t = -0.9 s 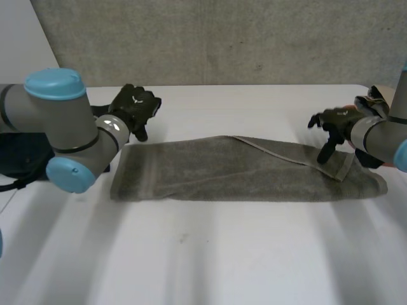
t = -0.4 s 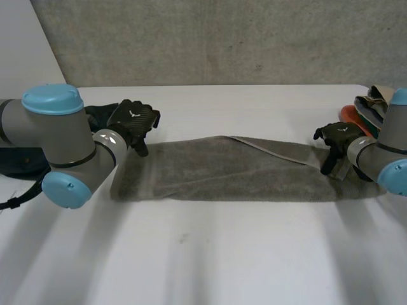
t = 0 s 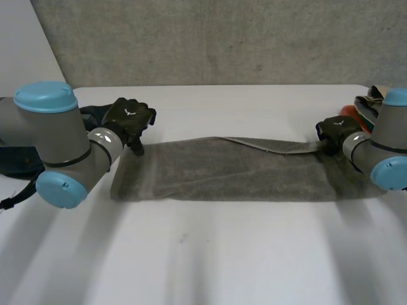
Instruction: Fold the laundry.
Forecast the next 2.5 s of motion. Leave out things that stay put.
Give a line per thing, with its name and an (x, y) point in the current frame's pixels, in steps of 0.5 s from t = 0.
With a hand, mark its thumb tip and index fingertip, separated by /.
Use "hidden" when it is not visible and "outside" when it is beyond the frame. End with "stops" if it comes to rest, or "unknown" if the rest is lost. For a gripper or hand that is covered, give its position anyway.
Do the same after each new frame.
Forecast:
gray towel: (243, 170) (251, 141) (225, 120) (217, 128) (210, 137) (206, 142)
left black-gloved robot hand: (140, 154)/(152, 123) (147, 146)/(160, 97) (126, 99)/(126, 86) (118, 129)/(120, 115) (109, 159)/(114, 145) (104, 177)/(110, 163)
right black-gloved robot hand: (326, 151)/(321, 140) (307, 64)/(298, 49) (325, 39)/(321, 24) (323, 86)/(318, 73) (321, 134)/(314, 122) (320, 163)/(312, 152)

